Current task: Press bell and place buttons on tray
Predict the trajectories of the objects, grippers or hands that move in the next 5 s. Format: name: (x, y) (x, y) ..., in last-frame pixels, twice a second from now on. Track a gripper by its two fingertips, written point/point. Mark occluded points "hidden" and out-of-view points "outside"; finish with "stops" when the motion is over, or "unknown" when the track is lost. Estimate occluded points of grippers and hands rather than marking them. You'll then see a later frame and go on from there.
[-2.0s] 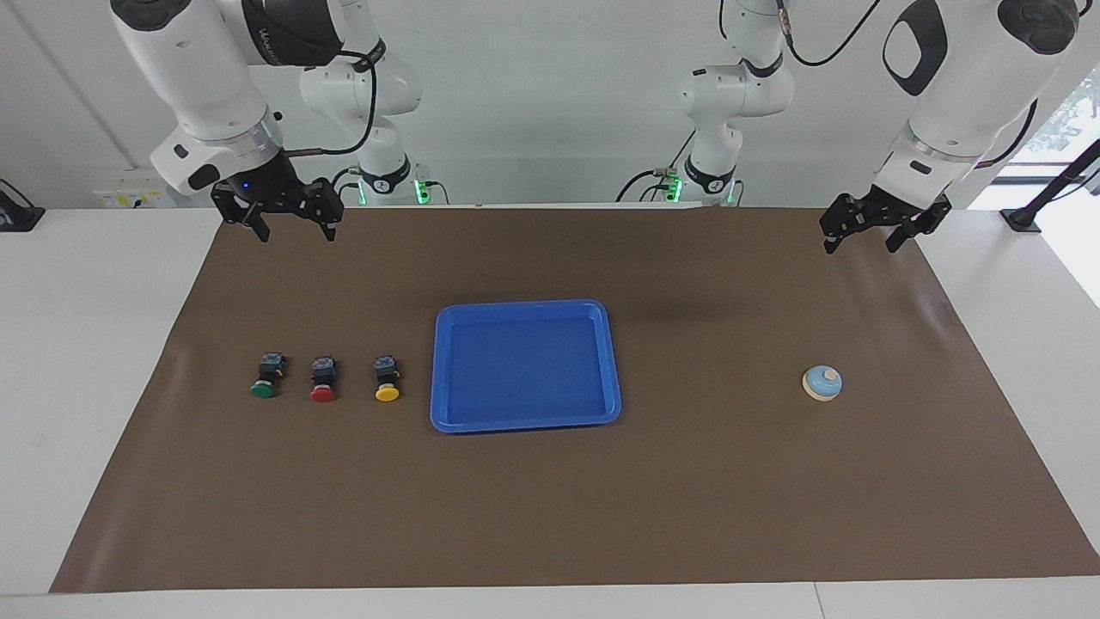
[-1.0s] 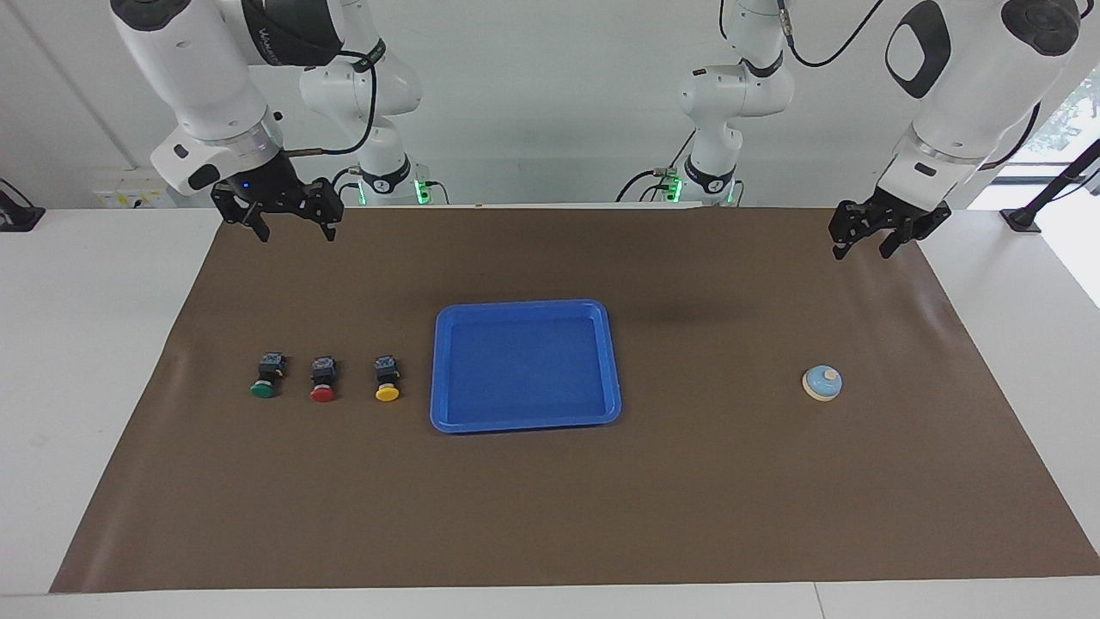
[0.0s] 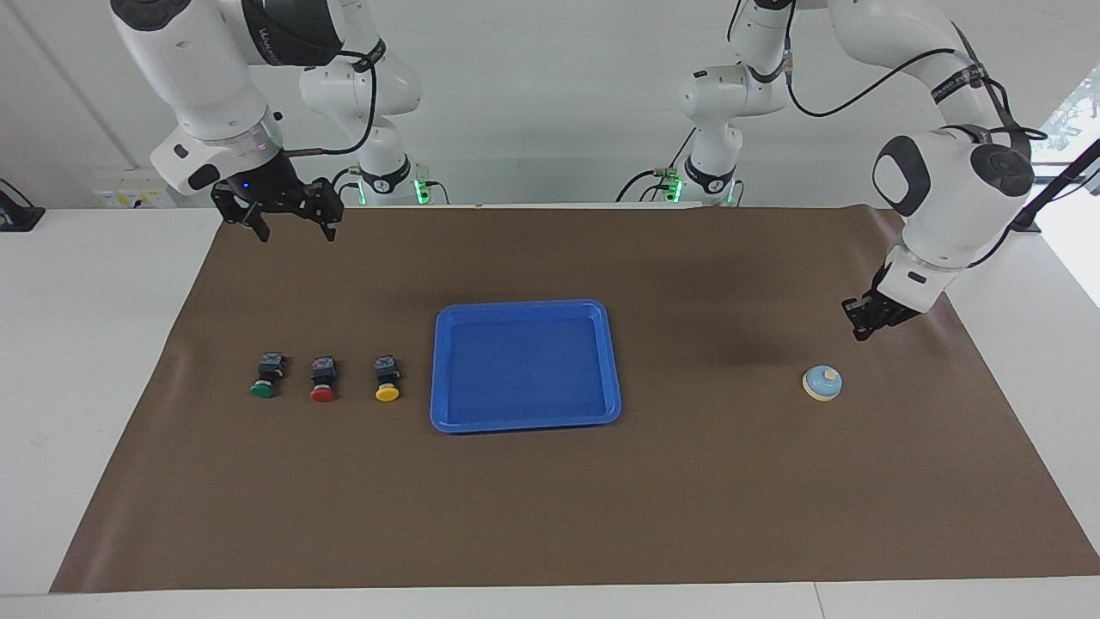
robot's left gripper: (863, 334)/(863, 334) (853, 364)/(854, 364) (836, 378)/(837, 378) (839, 362)/(841, 362) (840, 287)/(876, 285) (833, 224)/(887, 221) (833, 223)/(887, 221) (834, 231)/(888, 230) stops
robot's right gripper: (268, 236)/(329, 236) (268, 236)/(329, 236) (268, 236)/(329, 236) (268, 236)/(329, 236) (268, 236)/(329, 236) (268, 236)/(329, 236) (251, 236)/(311, 238) (239, 254)/(296, 258) (240, 328)/(291, 332) (243, 340)/(291, 344) (240, 348)/(286, 352)

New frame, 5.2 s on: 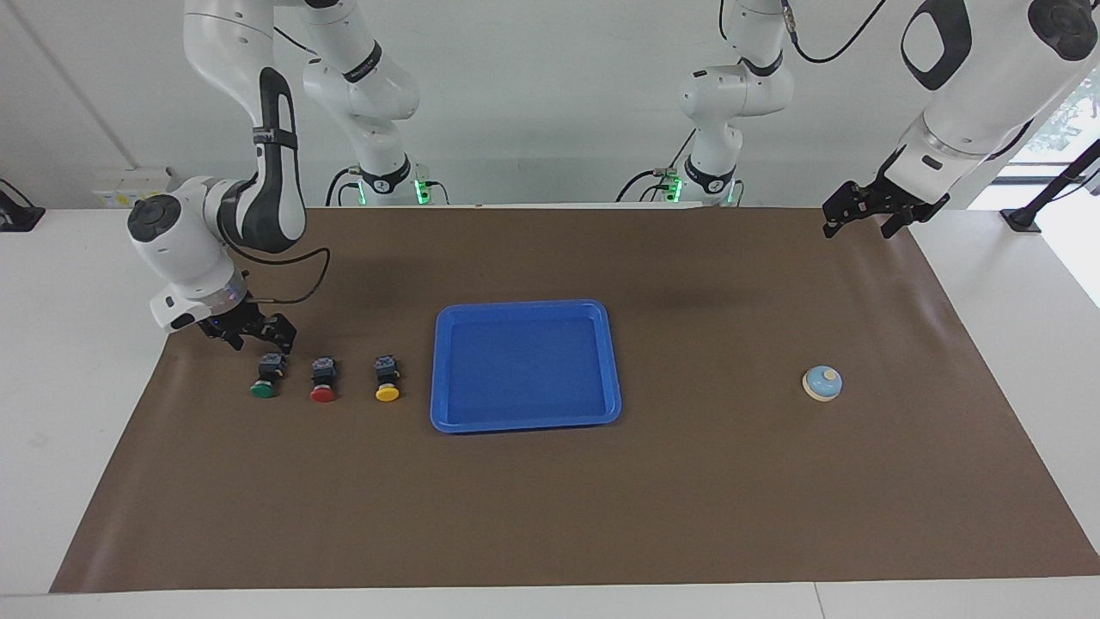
green push button: (268, 375) (258, 376) (264, 375) (411, 369) (466, 371) (476, 371) stops
robot's right gripper: (244, 359)/(289, 363) (254, 372)/(274, 373) (280, 366)/(303, 366) (428, 355)/(450, 355) (454, 372)/(475, 371) (467, 363)/(488, 363) (418, 354)/(468, 355) (289, 363)/(343, 359) (304, 381)/(354, 377) stops

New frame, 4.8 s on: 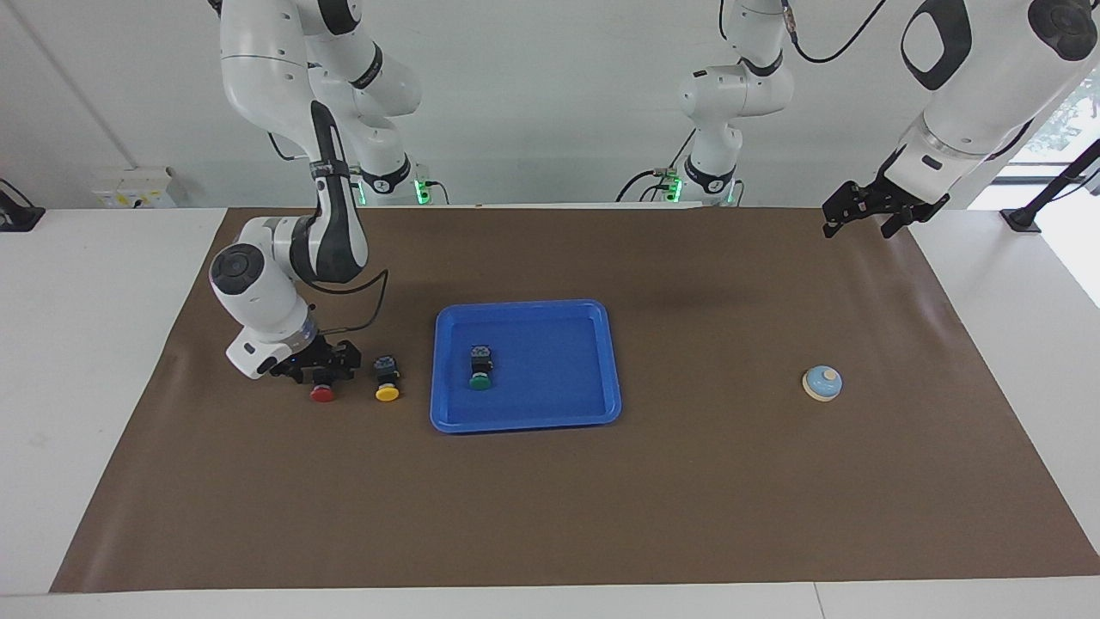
red push button: (323, 380) (324, 380) (335, 380) (445, 358) (539, 358) stops
robot's right gripper: (302, 379)/(349, 375) (312, 379)/(338, 377) (368, 365)/(389, 364) (520, 338)/(541, 340) (528, 358)/(548, 360) (522, 359)/(542, 361) (495, 347)/(542, 353) (371, 354)/(424, 350) (368, 361)/(416, 353) (359, 367)/(406, 358) (362, 373)/(408, 364)

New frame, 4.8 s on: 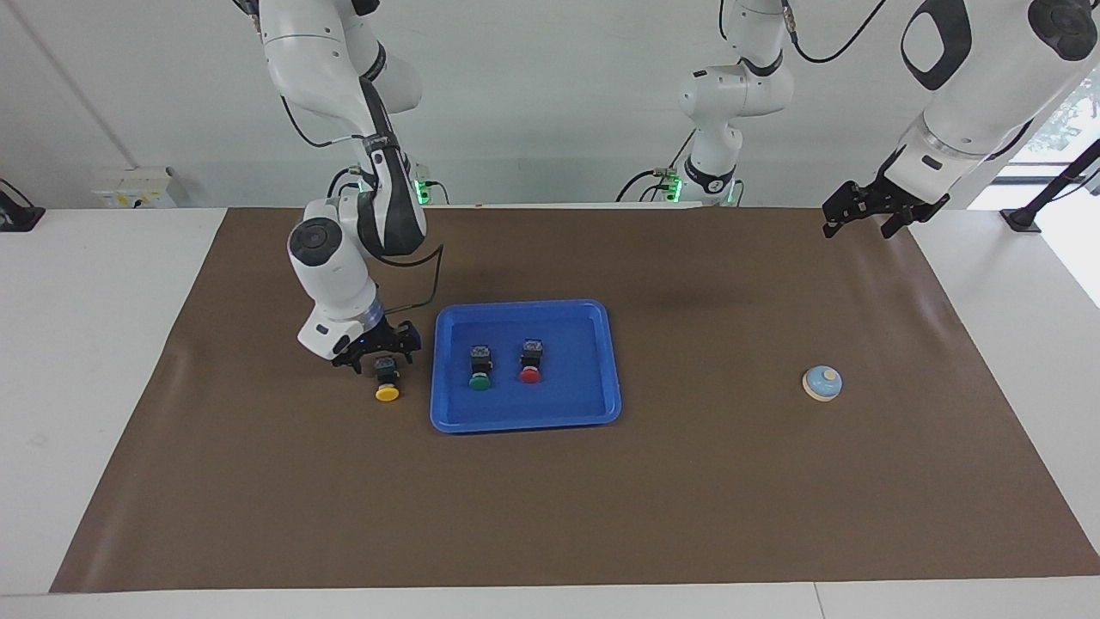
yellow push button: (387, 378) (387, 378) (382, 375) (465, 354) (518, 354) (570, 356) stops
robot's right gripper: (360, 370)/(407, 361) (369, 378)/(404, 371) (375, 370)/(397, 367) (500, 344)/(522, 345) (549, 359)/(570, 360) (562, 352)/(583, 352) (543, 350)/(590, 350) (427, 307)/(485, 305) (313, 238)/(376, 240) (279, 238)/(340, 240) (262, 242)/(323, 243)

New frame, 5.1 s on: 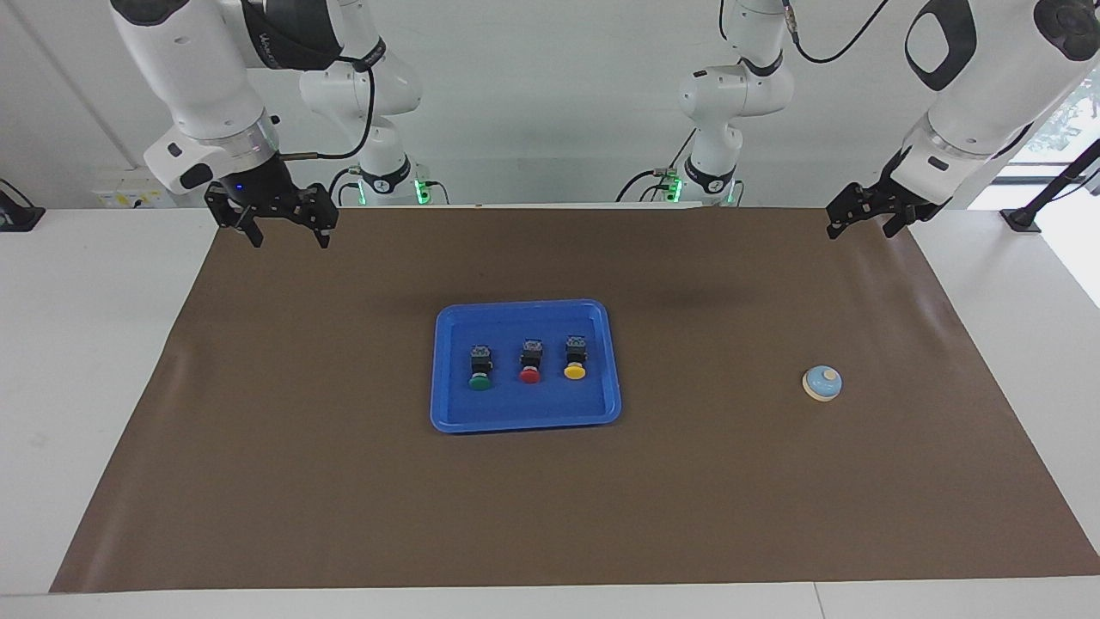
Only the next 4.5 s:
robot's left gripper: (835, 233)/(888, 230) (856, 250)/(873, 247) (847, 327)/(848, 327) (845, 357)/(845, 357) (837, 376)/(837, 376) (845, 362)/(850, 361) (843, 307)/(887, 302) (823, 259)/(876, 255) (826, 256)/(879, 252) (836, 252)/(891, 248)

